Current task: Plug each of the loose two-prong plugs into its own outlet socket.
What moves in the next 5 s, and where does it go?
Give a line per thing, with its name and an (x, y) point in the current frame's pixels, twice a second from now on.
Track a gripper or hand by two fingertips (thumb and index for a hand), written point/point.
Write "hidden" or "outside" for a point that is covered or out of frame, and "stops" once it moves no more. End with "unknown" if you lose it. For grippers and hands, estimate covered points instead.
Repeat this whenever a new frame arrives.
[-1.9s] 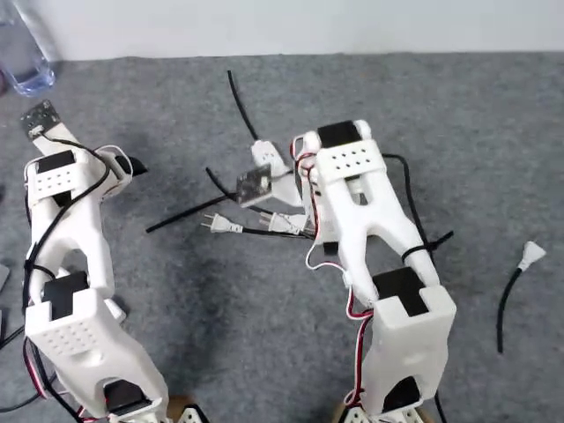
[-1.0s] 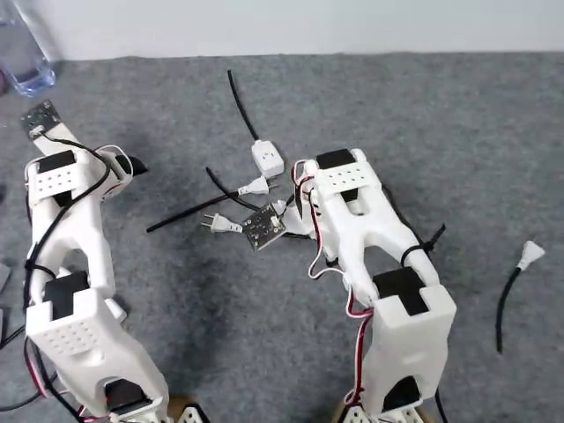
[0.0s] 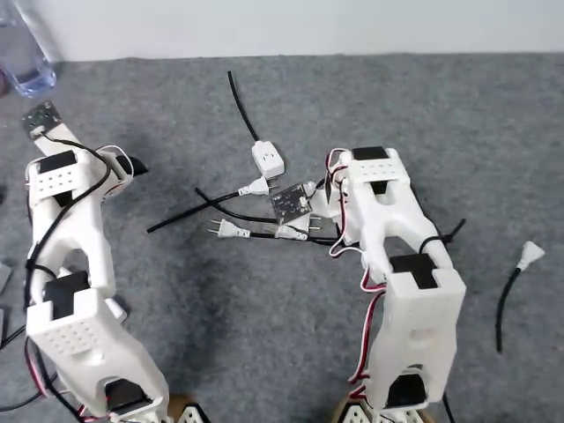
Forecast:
white two-prong plug with black cord: (273, 235) (331, 228) (458, 235) (489, 260) (521, 285) (533, 295) stops
white two-prong plug with curved black cord: (331, 237) (366, 232) (371, 238) (371, 238) (371, 238) (371, 238) (371, 238) (371, 238) (378, 243) (399, 248) (470, 256)
white two-prong plug with black cord: (258, 214) (258, 214) (293, 225) stops
right gripper: (348, 247)/(350, 235) (411, 228)/(412, 217) (530, 249)/(533, 237) outside outside (507, 217)/(523, 185) (369, 247)/(382, 211) (362, 273)/(375, 235) (365, 270)/(373, 246) (383, 268)/(388, 255) (468, 272)/(473, 259)

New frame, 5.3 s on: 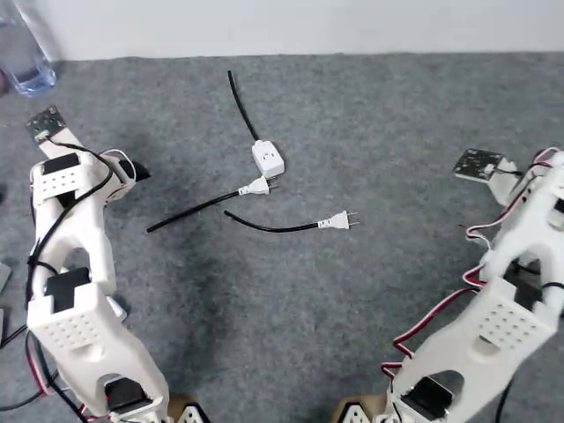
white two-prong plug with black cord: (293, 225) (293, 225) (293, 225) (293, 225) (305, 222) (358, 214) (449, 219) (468, 244) (469, 249) stops
left gripper: (151, 175)/(107, 189) (151, 176)/(107, 190) (151, 177)/(107, 190) (152, 177)/(107, 190) (152, 177)/(107, 190) (152, 177)/(107, 190) (157, 177)/(113, 189) (164, 174)/(119, 184) (187, 157)/(138, 162) (211, 186)/(171, 170) (232, 221)/(201, 184)
right gripper: (518, 274)/(524, 261) (456, 265)/(465, 244) (395, 256)/(406, 227) (333, 247)/(346, 211) (351, 234)/(354, 216) (405, 233)/(409, 219) (492, 246)/(499, 233) (511, 278)/(520, 261) (499, 284)/(519, 257) (449, 303)/(471, 269) (396, 315)/(420, 277)

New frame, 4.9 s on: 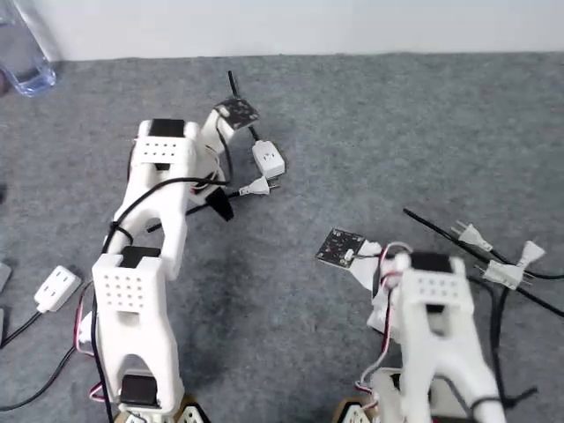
white two-prong plug with black cord: (213, 203) (213, 203) (212, 197) (213, 203) (213, 203) (213, 203) (209, 202) (203, 200) (197, 199) (201, 226) (207, 261)
left gripper: (231, 219)/(199, 183) (234, 226)/(207, 188) (220, 206)/(212, 194) (207, 211)/(199, 198) (203, 209)/(196, 196) (218, 226)/(202, 193) (220, 220)/(205, 191) (218, 210)/(208, 189) (216, 199)/(210, 188) (222, 213)/(215, 204) (229, 233)/(221, 224)
right gripper: (401, 322)/(424, 284) (377, 286)/(406, 251) stops

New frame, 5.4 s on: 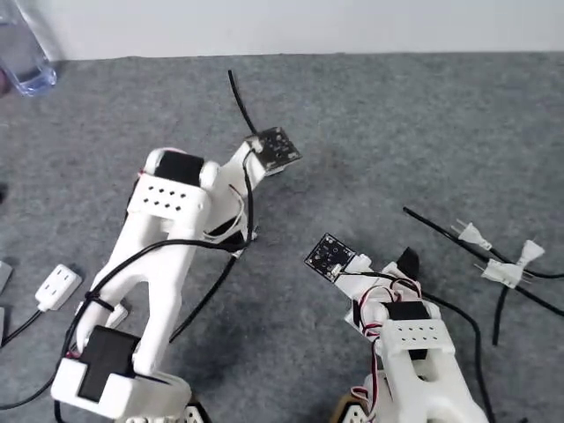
white two-prong plug with black cord: (212, 288) (212, 286) (213, 286) (214, 286) (214, 286) (219, 276) (258, 261) (300, 263) (317, 285) (321, 290) (321, 290)
left gripper: (234, 249)/(226, 241) (232, 253)/(224, 245) (238, 257)/(227, 248) (245, 261)/(226, 245) (251, 262)/(231, 240) (257, 254)/(248, 243) (303, 250)/(296, 240) (345, 260)/(340, 250) (363, 289)/(358, 277) (386, 281)/(374, 266) (411, 263)/(389, 246)
right gripper: (378, 284)/(409, 247) (378, 284)/(409, 247) (378, 284)/(409, 247) (378, 284)/(409, 247) (378, 284)/(409, 247) (379, 284)/(411, 247) (402, 285)/(441, 256) (475, 298)/(532, 285) (490, 314)/(551, 310) stops

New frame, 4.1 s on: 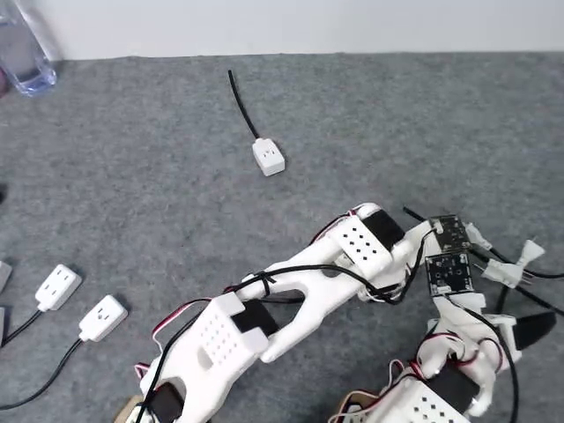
left gripper: (367, 295)/(362, 283) (391, 278)/(377, 262) (415, 260)/(392, 242) (377, 214)/(342, 201) (244, 124)/(194, 130) (164, 80)/(108, 94) (183, 99)/(132, 107) (216, 116)/(172, 117) (231, 135)/(188, 133) (245, 153)/(204, 148) (245, 152)/(204, 146)
right gripper: (493, 317)/(555, 315) (493, 317)/(555, 314) (492, 316)/(554, 313) (482, 310)/(542, 305) (459, 297)/(515, 286) (440, 284)/(495, 267) (427, 275)/(479, 253) (415, 271)/(462, 248) (411, 273)/(458, 251) (408, 275)/(453, 254) (407, 270)/(452, 247)
hand on the left: outside outside outside outside outside outside outside (206, 414)/(182, 393) (212, 418)/(202, 401) (218, 421)/(222, 409) (213, 421)/(198, 407)

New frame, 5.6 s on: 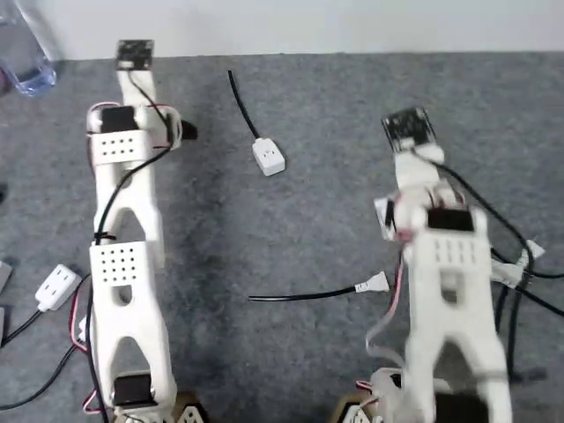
left gripper: (197, 135)/(152, 137) (182, 161)/(137, 166) (182, 165)/(138, 168) (172, 159)/(128, 165) (161, 154)/(118, 162) (159, 152)/(115, 160) (161, 152)/(118, 160) (164, 152)/(121, 160) (174, 155)/(131, 160) (186, 158)/(142, 160) (186, 158)/(142, 160)
right gripper: (413, 220)/(458, 203) (381, 167)/(418, 145) (342, 167)/(374, 138) (343, 169)/(373, 138) (345, 170)/(373, 138) (346, 172)/(374, 139) (347, 175)/(376, 143) (348, 177)/(378, 146) (354, 173)/(384, 142) (360, 166)/(390, 136) (360, 166)/(390, 136)
hand on the right: outside outside outside outside (398, 421)/(384, 413) (404, 421)/(390, 410) (413, 421)/(400, 405) (423, 421)/(410, 400) (430, 421)/(417, 405) (437, 421)/(424, 412) (435, 421)/(422, 415)

